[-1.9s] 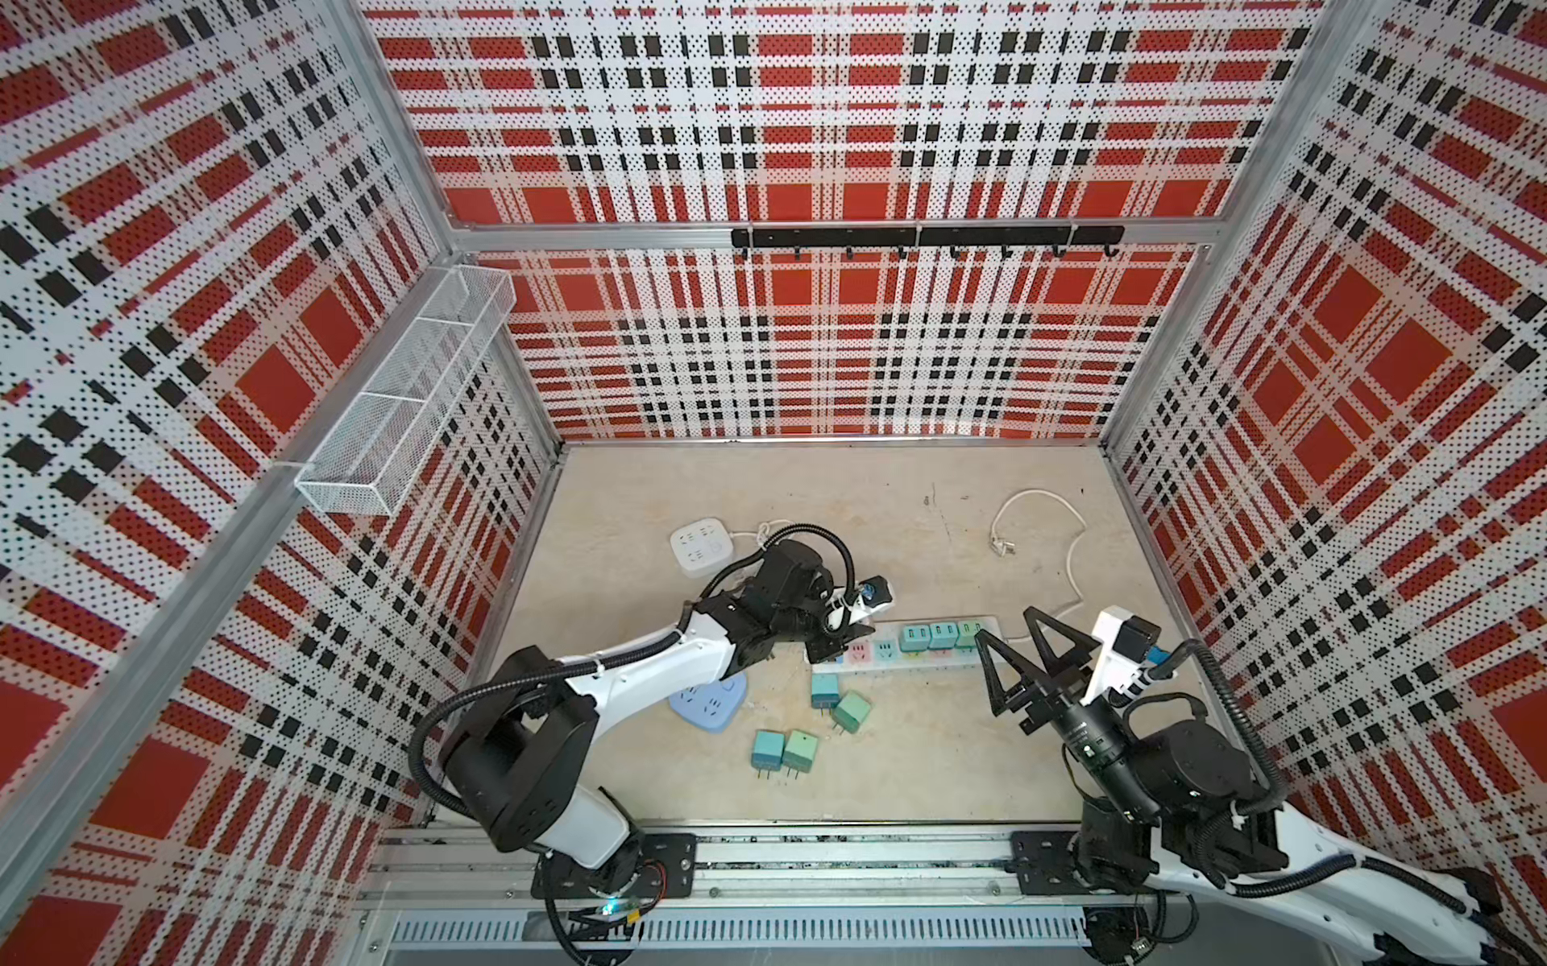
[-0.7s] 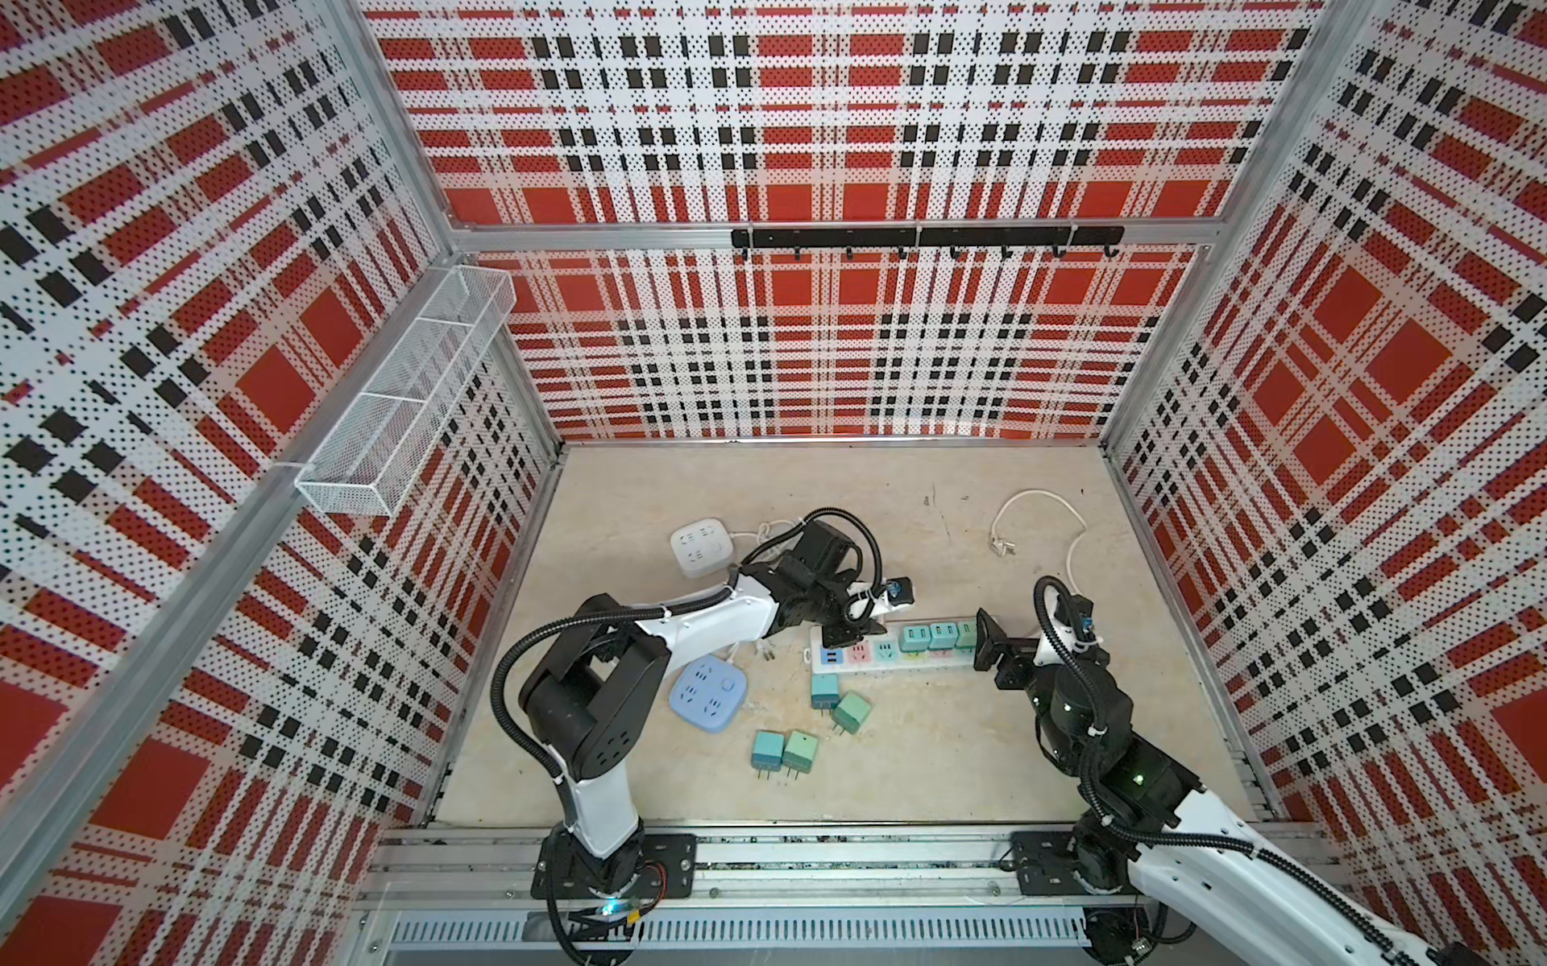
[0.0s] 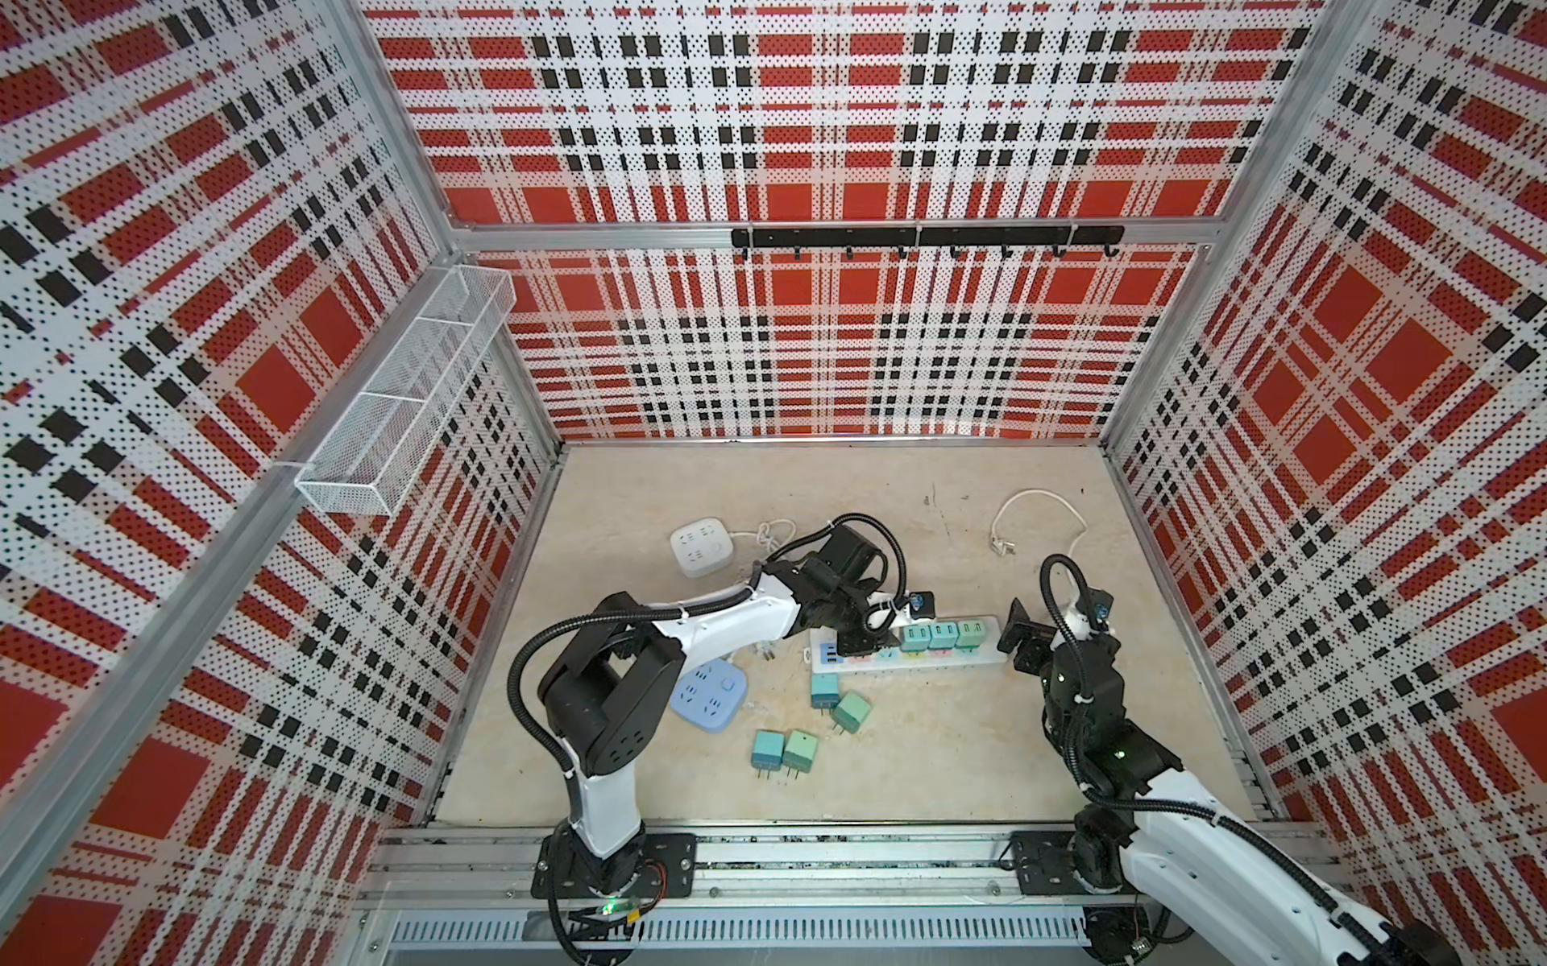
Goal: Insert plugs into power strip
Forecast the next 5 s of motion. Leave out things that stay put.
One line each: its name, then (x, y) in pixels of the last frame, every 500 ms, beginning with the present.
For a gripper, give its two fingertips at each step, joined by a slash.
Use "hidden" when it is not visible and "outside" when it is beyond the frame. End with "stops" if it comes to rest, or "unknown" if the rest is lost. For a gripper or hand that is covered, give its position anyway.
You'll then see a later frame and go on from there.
robot's left gripper: (898, 626)/(898, 646) (898, 633)/(898, 652) (898, 632)/(898, 651) (896, 631)/(898, 650) (897, 635)/(900, 652) (890, 626)/(897, 678) (876, 603)/(893, 672) (718, 577)/(776, 591) (688, 621)/(748, 628) (685, 627)/(745, 635) (692, 635)/(753, 646)
robot's right gripper: (1016, 601)/(1081, 618) (1014, 599)/(1078, 616) (1013, 599)/(1077, 616) (1012, 601)/(1076, 618) (1010, 602)/(1074, 618) (1009, 602)/(1073, 618) (1001, 599)/(1064, 614) (906, 625)/(950, 621) (846, 702)/(889, 683) (823, 701)/(875, 681) (834, 705)/(887, 685)

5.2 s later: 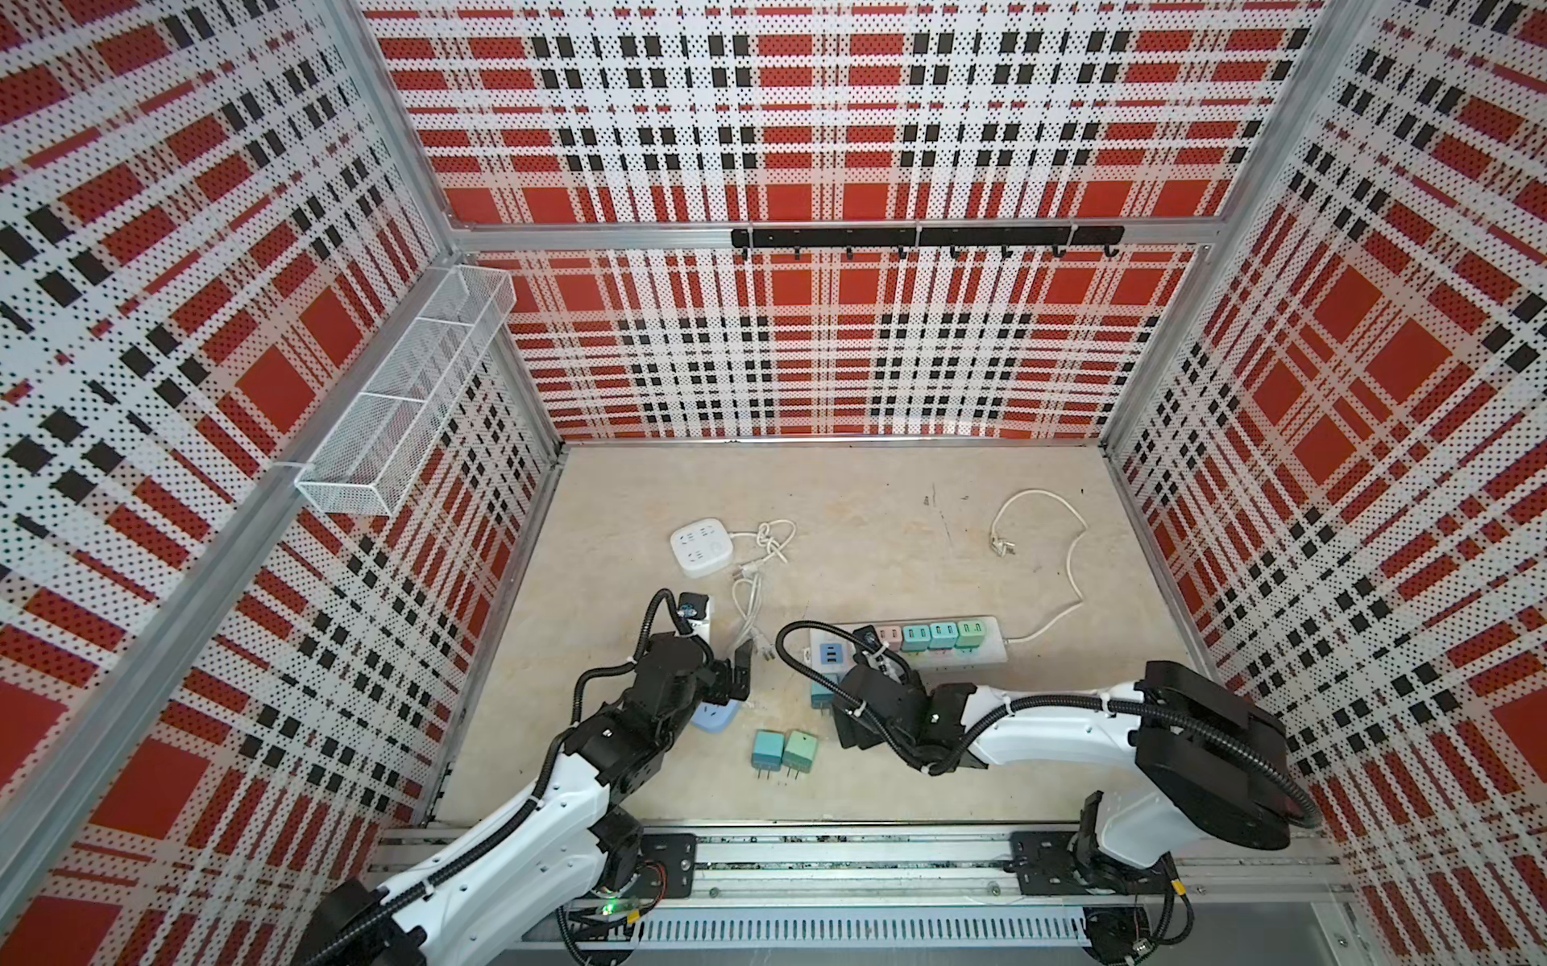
green plug: hidden (880, 715) hidden hidden hidden (869, 670) (878, 645) (892, 651) (892, 664) stops
robot's left gripper: (689, 634)/(751, 645) (686, 632)/(748, 643) (685, 630)/(748, 640) (685, 630)/(748, 640) (686, 630)/(748, 640) (679, 625)/(742, 632) (719, 606)/(781, 624) (810, 641)/(862, 682) (847, 646)/(900, 690) (860, 644)/(907, 686) (886, 660)/(906, 678)
robot's right gripper: (838, 707)/(891, 688) (876, 721)/(930, 703) (860, 718)/(907, 699) (860, 712)/(887, 700) (860, 708)/(883, 697) (852, 674)/(874, 660) (865, 657)/(886, 636) (872, 670)/(891, 644) (870, 680)/(888, 651) (873, 697)/(888, 666) (871, 696)/(886, 665)

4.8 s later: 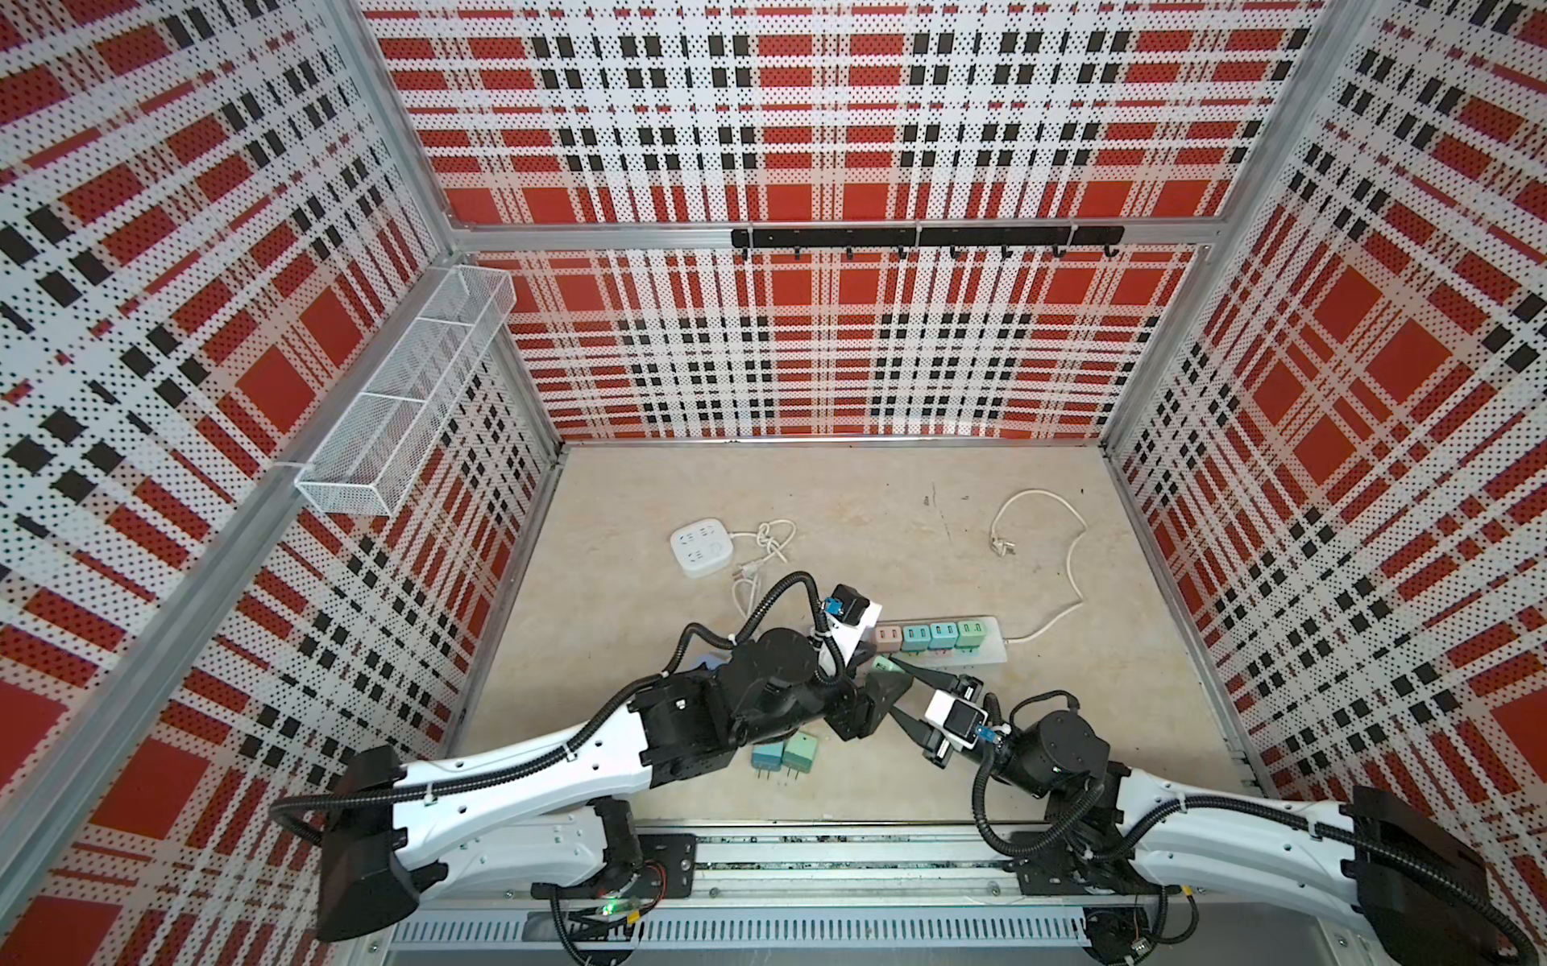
green plug: (887, 671) (887, 674) (825, 622) (800, 617) hidden hidden hidden hidden hidden hidden hidden
robot's left gripper: (876, 651)/(911, 681) (891, 658)/(906, 669) (848, 618)/(864, 629) (792, 606)/(808, 619) (816, 635)/(825, 654) (834, 644)/(839, 663) (864, 625)/(866, 644) stops
robot's right gripper: (871, 697)/(886, 666) (874, 689)/(890, 659) (877, 681)/(928, 621) (960, 604)/(1022, 593) (995, 590)/(1057, 595) (994, 595)/(1053, 602) stops

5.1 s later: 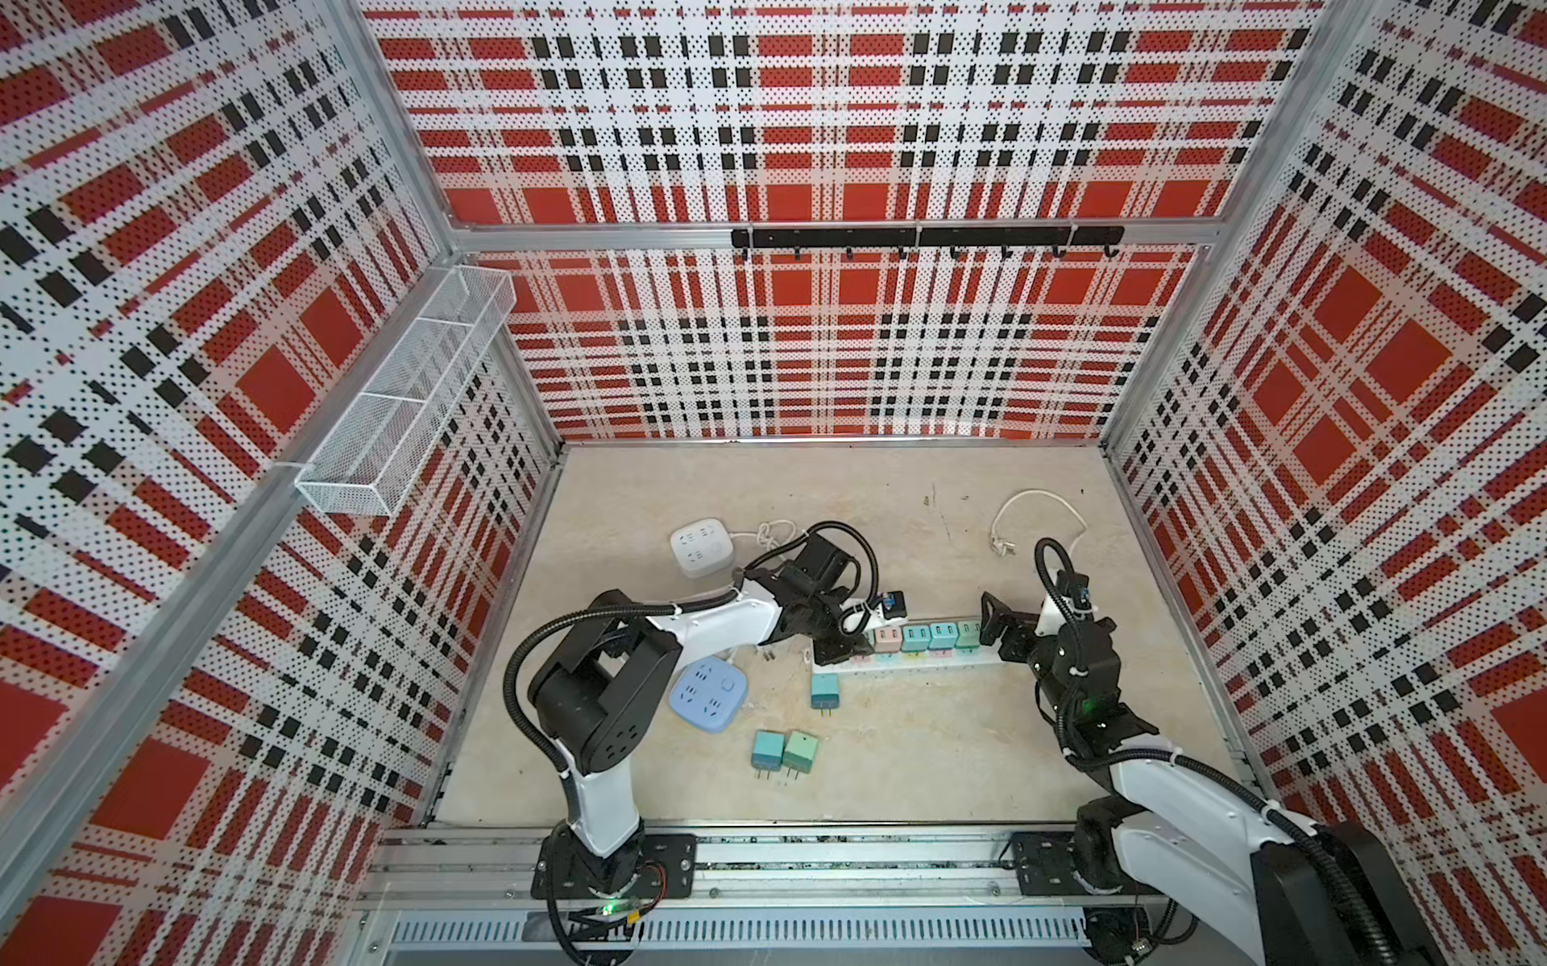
long white power strip: (906, 645) (914, 642) (914, 642) (914, 642) (912, 636) (909, 590) (917, 556) stops
pink plug: (887, 638) (894, 635) (894, 635) (894, 635) (892, 629) (889, 576) (895, 538) stops
green plug: hidden (868, 638) (868, 638) (868, 638) (865, 630) (862, 572) (873, 531) stops
blue square power strip: (708, 696) (708, 696) (708, 696) (708, 696) (708, 696) (708, 696) (708, 696) (708, 696) (711, 696) (748, 688) (796, 672)
robot's left gripper: (870, 637)/(872, 654) (875, 631)/(879, 651) (866, 574)/(888, 644) (714, 617)/(773, 640) (644, 642)/(701, 631) (641, 652)/(698, 636) (644, 654)/(699, 635) (642, 664)/(689, 626) (662, 692)/(712, 656) (704, 691)/(759, 666) (768, 660)/(822, 637)
robot's right gripper: (986, 595)/(1042, 603) (985, 596)/(1041, 604) (979, 587)/(1023, 589) (895, 681)/(931, 667) (892, 689)/(927, 681) (885, 621)/(917, 622) (898, 577)/(929, 582) (852, 623)/(887, 617) (785, 696)/(816, 677) (812, 682)/(848, 665) (853, 675)/(888, 664)

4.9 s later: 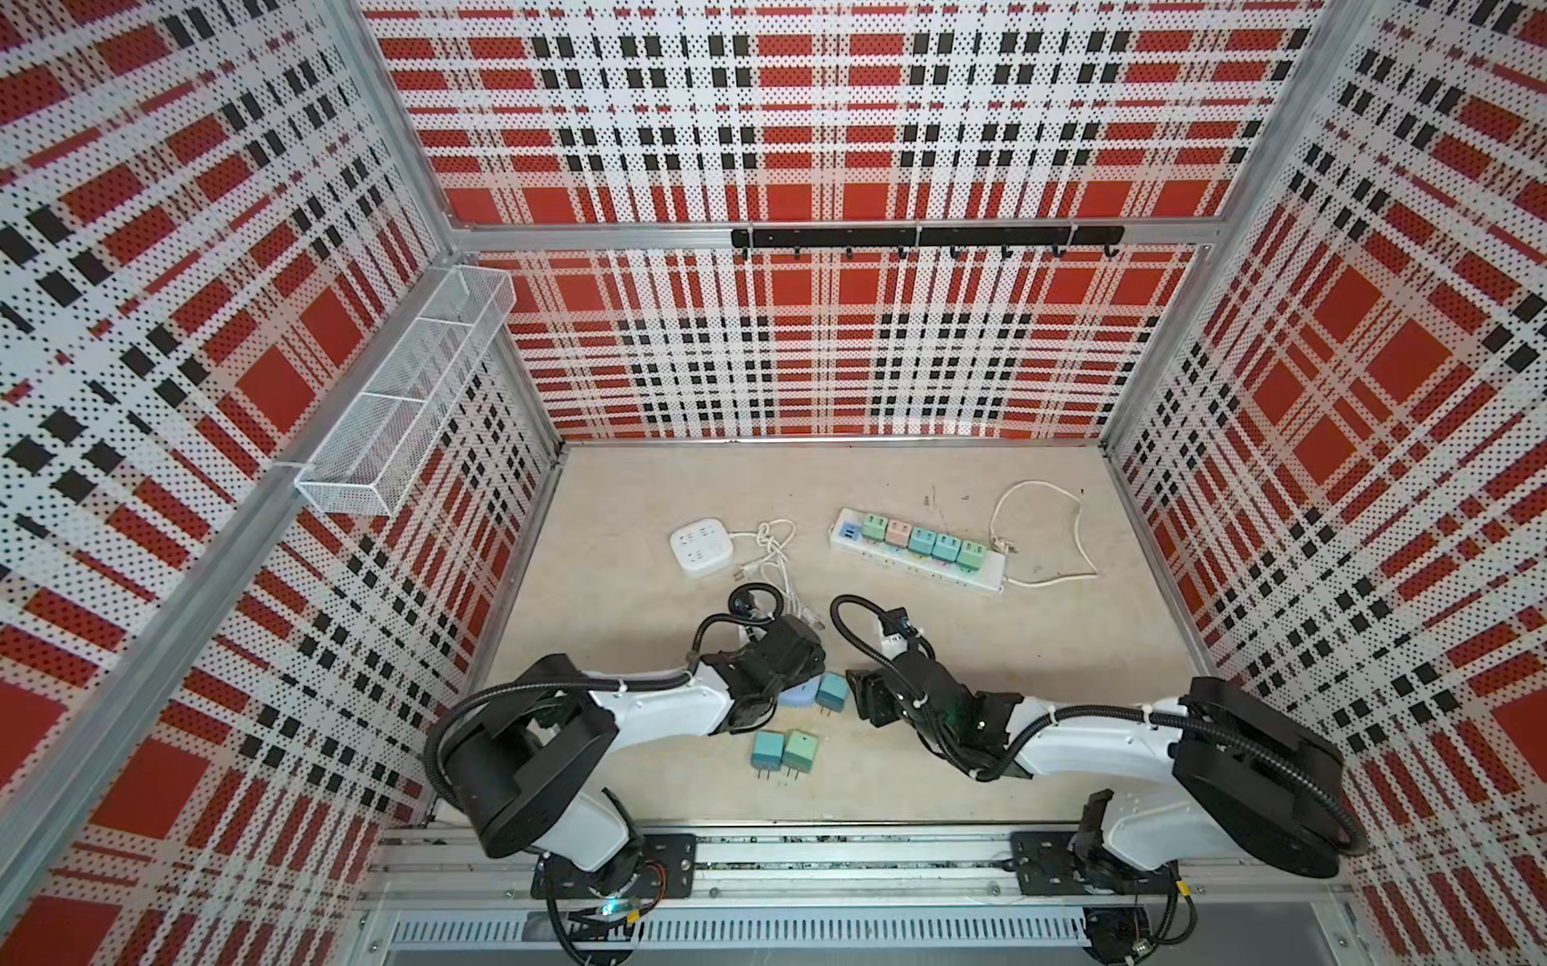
teal plug: (832, 691) (851, 697) (861, 701) (858, 703) (863, 696) (864, 697) hidden hidden hidden (883, 695) (885, 693)
blue square power strip: (790, 674) (819, 666) (837, 661) stops
robot's left gripper: (754, 668)/(809, 645) (800, 664)/(855, 644) (800, 650)/(853, 627) (713, 642)/(762, 615) (674, 657)/(724, 630) (681, 658)/(730, 633) (683, 658)/(733, 633) (686, 659)/(734, 634) (689, 661)/(736, 637) (695, 654)/(742, 636) (674, 653)/(730, 637)
robot's right gripper: (847, 674)/(884, 662) (877, 671)/(913, 663) (882, 683)/(922, 674) (842, 706)/(895, 689) (835, 707)/(890, 689) (874, 715)/(928, 698) (844, 712)/(902, 690) (828, 711)/(885, 688) (887, 721)/(947, 704) (883, 719)/(940, 701) (870, 716)/(921, 694)

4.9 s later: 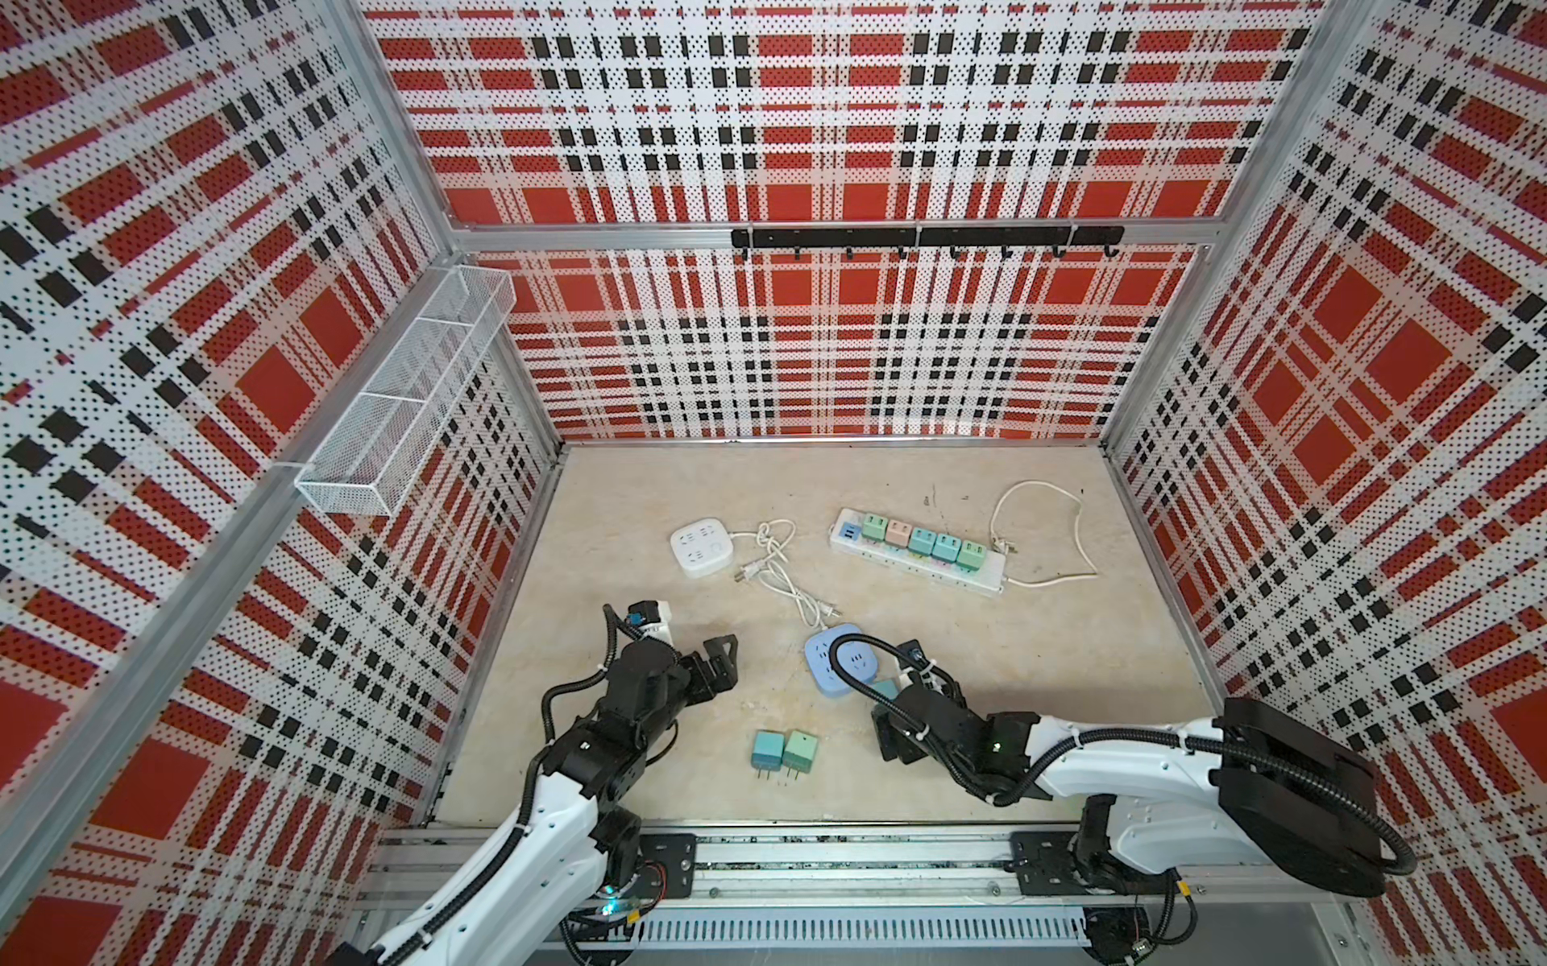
teal plug: (885, 693) (885, 691) hidden hidden (879, 665) (871, 681) (864, 682) (861, 686) (857, 683) (848, 671) (834, 659)
robot's left gripper: (681, 656)/(734, 640) (666, 645)/(726, 632) (670, 651)/(729, 640) (666, 647)/(726, 637) (682, 645)/(740, 639) (788, 655)/(838, 683) (819, 669)/(869, 703) (832, 670)/(880, 702) (851, 680)/(882, 700) (859, 673)/(872, 681) (821, 622)/(834, 627)
robot's right gripper: (873, 716)/(925, 695) (872, 723)/(913, 701) (864, 710)/(893, 696) (871, 696)/(894, 683) (869, 675)/(891, 656) (856, 695)/(874, 671) (854, 702)/(870, 676) (848, 709)/(863, 681) (845, 712)/(859, 682) (841, 702)/(858, 672) (852, 707)/(896, 649)

